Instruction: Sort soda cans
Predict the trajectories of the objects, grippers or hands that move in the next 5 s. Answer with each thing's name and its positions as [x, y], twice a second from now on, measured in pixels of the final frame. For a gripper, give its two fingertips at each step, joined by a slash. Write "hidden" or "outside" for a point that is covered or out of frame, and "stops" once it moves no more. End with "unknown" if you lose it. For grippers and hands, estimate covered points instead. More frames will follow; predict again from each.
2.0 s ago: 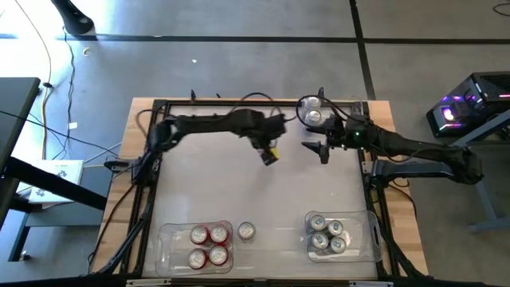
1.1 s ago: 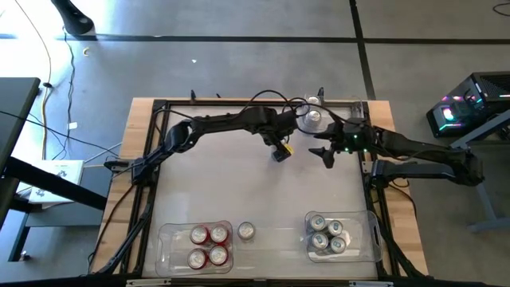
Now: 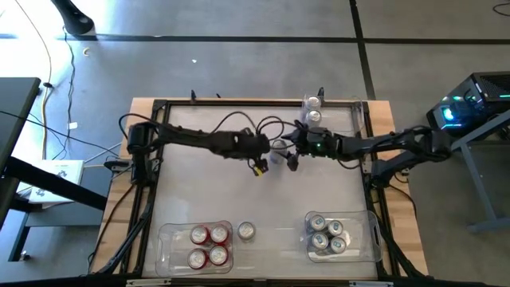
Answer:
silver soda can: [278, 151] [280, 153] [281, 155] [281, 155] [287, 151] [310, 123] [327, 105] [329, 106] stops
robot's left gripper: [257, 144]/[264, 159] [273, 160]/[277, 176] [269, 162]/[276, 178] [269, 157]/[277, 172] [264, 158]/[274, 173] [260, 158]/[270, 173] [260, 158]/[270, 173] [260, 159]/[271, 173] [260, 159]/[271, 173] [264, 166]/[272, 183] [250, 214]/[246, 236]
robot's right gripper: [275, 150]/[280, 137] [276, 151]/[281, 138] [277, 159]/[280, 145] [277, 160]/[279, 145] [279, 157]/[281, 146] [304, 125]/[310, 114] [329, 97]/[339, 92] [323, 102]/[332, 97] [320, 104]/[332, 99] [323, 100]/[335, 93] [310, 131]/[315, 119]

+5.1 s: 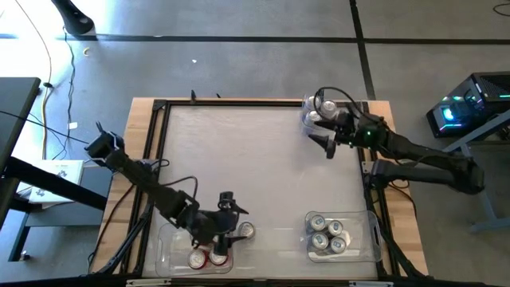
silver soda can: [246, 231] [248, 230] [249, 228] [262, 197] [274, 167] [280, 161] [284, 161] stops
robot's left gripper: [249, 214]/[247, 236] [253, 219]/[250, 240] [252, 219]/[248, 239] [265, 195]/[264, 212] [275, 153]/[280, 165] [281, 151]/[285, 168] [274, 145]/[279, 163] [263, 137]/[270, 155] [278, 156]/[283, 173] [277, 172]/[282, 190] [274, 162]/[281, 179]
robot's right gripper: [308, 135]/[313, 123] [306, 145]/[310, 132] [306, 150]/[309, 137] [306, 151]/[309, 137] [306, 153]/[311, 141] [294, 162]/[296, 147] [290, 168]/[291, 154] [292, 173]/[293, 158] [296, 168]/[299, 153] [298, 161]/[303, 147] [285, 162]/[292, 149]

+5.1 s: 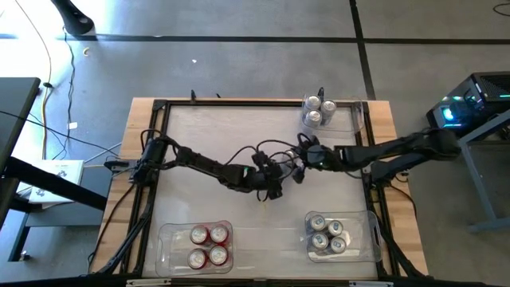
silver soda can: [288, 161] [291, 157] [306, 143] [313, 136] [320, 129] [328, 122] [328, 121] [328, 121] [328, 121] hidden [328, 121]
robot's left gripper: [275, 161]/[283, 178] [277, 163]/[285, 179] [276, 164]/[284, 180] [276, 164]/[284, 180] [276, 164]/[284, 181] [276, 164]/[284, 181] [276, 165]/[284, 182] [275, 165]/[282, 182] [262, 157]/[272, 173] [247, 147]/[260, 163] [245, 151]/[258, 166]
robot's right gripper: [284, 162]/[291, 149] [286, 161]/[291, 151] [302, 144]/[309, 134] [330, 112]/[340, 105] [327, 116]/[336, 110] [322, 120]/[333, 114] [325, 116]/[336, 109] [323, 139]/[331, 129] [309, 141]/[314, 132] [295, 118]/[304, 111] [298, 115]/[304, 111]

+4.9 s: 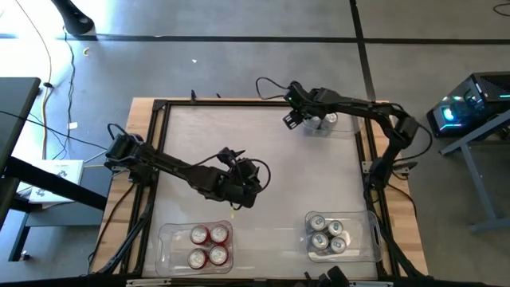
silver soda can: hidden hidden hidden hidden hidden hidden hidden hidden [288, 120] [265, 129] [254, 133]
silver soda can: [328, 121] [329, 121] [330, 121] [332, 121] [333, 121] [331, 121] [327, 123] [320, 127] hidden [281, 129] [270, 131]
silver soda can: hidden hidden hidden hidden hidden hidden hidden hidden [275, 128] [251, 142] [244, 148]
silver soda can: [312, 120] [313, 120] [315, 121] [316, 121] [317, 121] [316, 123] [312, 127] [303, 133] [292, 138] hidden hidden
clear plastic bin: [331, 116] [332, 116] [333, 117] [334, 117] [335, 117] [333, 117] [327, 118] [314, 121] [295, 123] [272, 129] [260, 133]
robot's left gripper: [245, 151]/[258, 166] [246, 151]/[259, 166] [246, 152]/[259, 167] [246, 152]/[259, 167] [246, 152]/[260, 167] [246, 152]/[260, 167] [246, 152]/[259, 167] [240, 150]/[254, 167] [232, 146]/[246, 164] [227, 148]/[241, 165] [224, 148]/[239, 165]
robot's right gripper: [296, 115]/[303, 110] [299, 115]/[305, 111] [297, 118]/[303, 114] [296, 115]/[305, 110] [295, 119]/[303, 114] [296, 119]/[296, 119] [290, 126]/[290, 126] [283, 135]/[284, 135] [272, 146]/[272, 146] [256, 161]/[256, 161] [251, 165]/[251, 164]

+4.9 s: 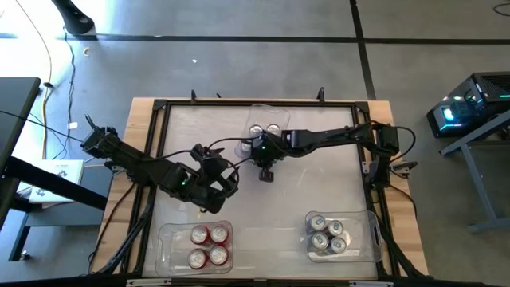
silver soda can: [256, 133] [246, 133] [236, 132] [235, 132] [235, 132] [235, 132] [243, 127] [241, 130] [239, 134] stops
silver soda can: [273, 132] [262, 130] [251, 128] [251, 127] [251, 127] [251, 127] [259, 126] [258, 129] [255, 132] stops
silver soda can: [245, 147] [239, 148] [233, 149] [233, 148] [233, 148] [233, 148] [236, 143] [235, 146] [233, 150] stops
clear plastic bin: [262, 133] [252, 132] [241, 131] [241, 131] [241, 131] [241, 131] [249, 128] [248, 131] [245, 134] stops
robot's right gripper: [252, 164]/[252, 164] [247, 165]/[247, 165] [243, 158]/[243, 158] [243, 157]/[243, 156] [243, 160]/[243, 155] [256, 158]/[254, 150] [254, 157]/[254, 157] [252, 161]/[252, 161] [253, 167]/[253, 166] [254, 168]/[252, 160] [285, 184]/[283, 174]

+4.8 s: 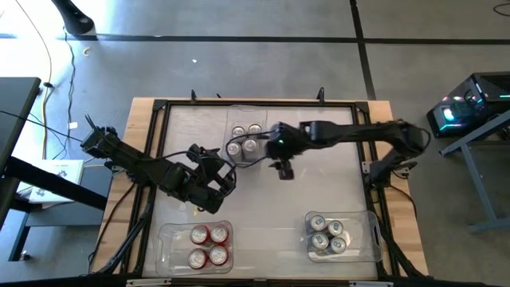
clear plastic bin: [343, 236] [343, 236] [343, 236] [341, 235] [335, 227] [323, 215] [315, 205] [309, 194] [307, 187] stops
silver-blue soda can: [316, 223] [316, 223] [316, 223] [315, 222] [308, 218] [297, 216] [289, 212] [287, 204] stops
silver-blue soda can: [334, 228] [334, 228] [334, 228] [333, 227] [326, 221] [313, 213] [305, 205] [301, 195] [299, 190] stops
silver-blue soda can: [319, 241] [319, 241] [319, 241] [318, 240] [312, 235] [306, 231] [301, 225] [302, 214] [302, 209] stops
silver-blue soda can: [337, 245] [337, 245] [337, 245] [336, 243] [329, 237] [321, 227] [316, 218] [313, 204] [312, 198] stops
robot's right gripper: [267, 167]/[266, 158] [321, 229]/[317, 218] [351, 276]/[349, 264] [347, 266]/[346, 259] [338, 252]/[338, 252] [333, 230]/[333, 230] [330, 221]/[330, 221] [326, 202]/[325, 201] [330, 195]/[325, 187] [325, 232]/[322, 221] [309, 230]/[310, 220]

